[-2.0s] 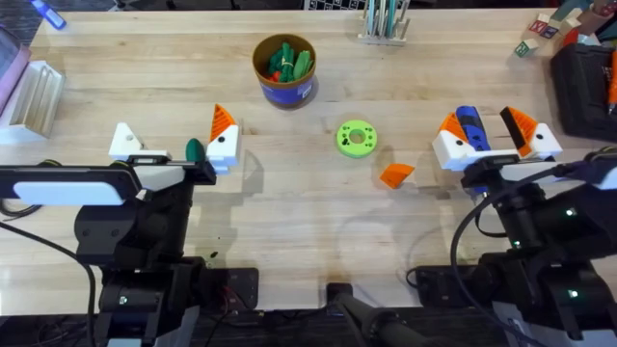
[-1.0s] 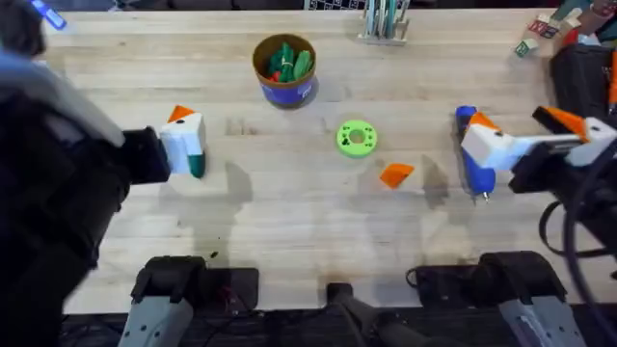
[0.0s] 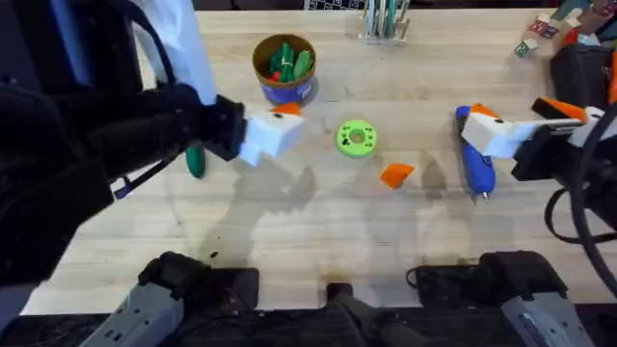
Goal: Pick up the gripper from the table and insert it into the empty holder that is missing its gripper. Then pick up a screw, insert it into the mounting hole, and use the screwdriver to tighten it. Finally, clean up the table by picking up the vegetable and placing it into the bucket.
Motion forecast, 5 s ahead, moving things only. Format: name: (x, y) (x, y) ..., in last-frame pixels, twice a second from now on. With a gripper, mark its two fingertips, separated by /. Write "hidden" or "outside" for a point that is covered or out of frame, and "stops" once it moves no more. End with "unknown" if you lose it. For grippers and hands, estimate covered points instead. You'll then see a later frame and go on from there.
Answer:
orange gripper finger: (396, 174) (396, 174) (396, 174) (396, 174) (396, 174) (396, 174) (396, 174) (396, 174) (393, 172) (372, 129) (342, 107)
left gripper: (205, 80)/(298, 102) (242, 48)/(339, 111) (234, 56)/(336, 117) (228, 110)/(318, 152) (238, 123)/(319, 164) (238, 123)/(319, 164) (238, 123)/(319, 164) (241, 124)/(321, 166) (256, 130)/(331, 184) stops
right gripper: (473, 105)/(537, 99) (473, 105)/(537, 99) (473, 105)/(537, 99) (473, 105)/(537, 99) (473, 105)/(537, 99) (468, 109)/(530, 103) (443, 128)/(493, 120) (388, 173)/(427, 147) (382, 174)/(402, 160) (363, 129)/(374, 125) (336, 107)/(339, 112)

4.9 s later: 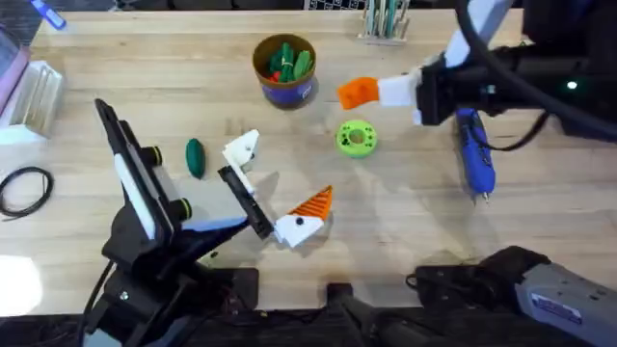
orange gripper finger: (355, 94) (299, 146) (283, 147) (279, 142) (272, 138) (262, 140) (264, 143) (261, 142) (260, 143) (271, 148) (279, 154)
left gripper: (256, 130)/(332, 185) (257, 131)/(331, 185) (257, 132)/(331, 183) (256, 132)/(330, 180) (250, 130)/(326, 175) (244, 128)/(320, 167) (249, 129)/(325, 174) (247, 127)/(324, 173) (251, 128)/(324, 175) (283, 139)/(332, 191) (306, 149)/(338, 205)
right gripper: (348, 93)/(352, 97) (296, 148)/(300, 155) (288, 143)/(292, 150) (284, 137)/(288, 145) (276, 132)/(279, 140) (259, 133)/(262, 141) (255, 134)/(259, 142) (251, 135)/(255, 142) (250, 135)/(256, 142) (260, 132)/(273, 139) (270, 121)/(284, 131)

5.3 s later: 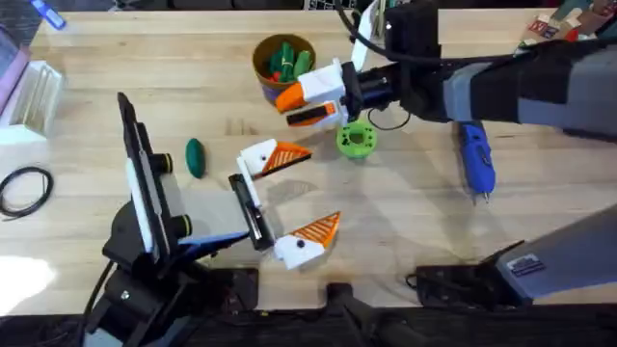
right gripper: (277, 106)/(287, 121) (318, 108)/(328, 118) (333, 124)/(342, 132) (340, 140)/(348, 145) (342, 140)/(347, 144) (335, 137)/(338, 140) (313, 127)/(317, 130) (289, 128)/(293, 130) (269, 148)/(273, 151) (263, 153)/(267, 156) (262, 155)/(266, 158)

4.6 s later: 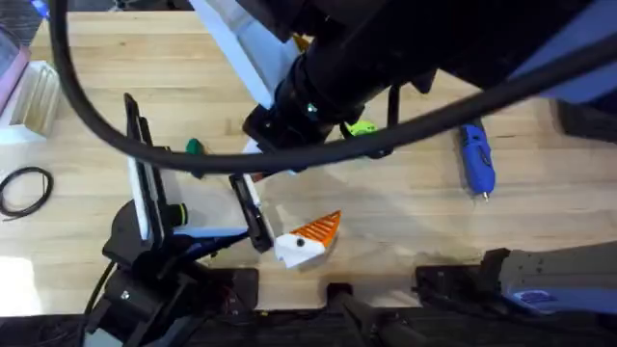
orange gripper finger: (283, 158) (283, 158) (283, 159) (283, 159) (283, 159) (283, 159) (283, 159) (290, 171) (296, 180) stops
small black screw: hidden hidden hidden hidden hidden (264, 158) (264, 158) (269, 171) (273, 182) stops
left gripper: (311, 154)/(340, 210) (311, 154)/(340, 210) (311, 155)/(340, 210) (311, 155)/(340, 209) (311, 155)/(340, 209) (311, 155)/(340, 209) (311, 155)/(340, 209) (317, 166)/(332, 193) (322, 176)/(324, 179) stops
right gripper: (262, 154)/(266, 157) (262, 155)/(266, 158) (260, 156)/(267, 161) (261, 150)/(271, 151) (266, 135)/(280, 123) (271, 121)/(288, 95) (315, 128)/(344, 97) (365, 171)/(397, 134) (380, 185)/(414, 147) (413, 144)/(469, 125) (458, 122)/(517, 120)

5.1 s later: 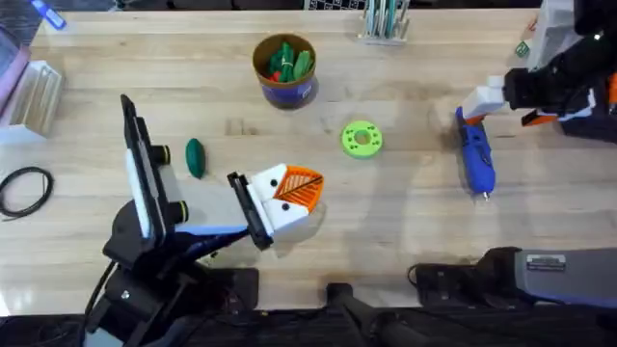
blue electric screwdriver: (475, 152) (475, 152) (476, 152) (471, 124) (466, 97) (434, 79) (361, 76) (288, 73) (282, 92) (281, 93) (278, 97)
right gripper: (466, 122)/(523, 122) (449, 137)/(490, 136) (457, 132)/(485, 132) (455, 103)/(477, 102) (453, 74)/(469, 73) (421, 61)/(436, 51) (342, 71)/(363, 43) (264, 82)/(291, 34) (258, 96)/(284, 47) (258, 97)/(284, 48) (255, 98)/(280, 52)

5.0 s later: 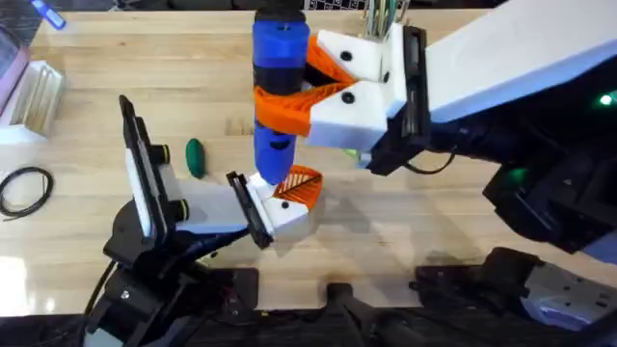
orange gripper finger: (296, 180) (296, 180) (296, 180) (296, 180) (296, 180) (296, 180) (290, 172) (283, 161) (280, 154) (233, 130) hidden
small black screw: hidden hidden hidden (273, 182) (273, 182) (273, 182) (268, 173) (262, 161) (259, 155) (211, 133) hidden
blue electric screwdriver: (278, 97) (285, 81) (293, 65) (306, 49) (401, 62) (421, 104) (420, 114) stops
left gripper: (322, 174)/(323, 176) (322, 174)/(323, 176) (322, 174)/(323, 176) (322, 174)/(323, 176) (322, 174)/(323, 176) (322, 174)/(323, 176) (317, 166)/(328, 185) (310, 155)/(334, 196) (307, 149)/(338, 202) (256, 116)/(308, 144) (217, 96)/(286, 118)
right gripper: (255, 98)/(280, 52) (262, 83)/(290, 35) (269, 67)/(300, 18) (284, 44)/(316, 3) (380, 51)/(402, 32) (402, 107)/(411, 88) (397, 128)/(409, 96) (392, 139)/(410, 92) (385, 100)/(422, 64) (394, 85)/(444, 49) (389, 84)/(441, 48)

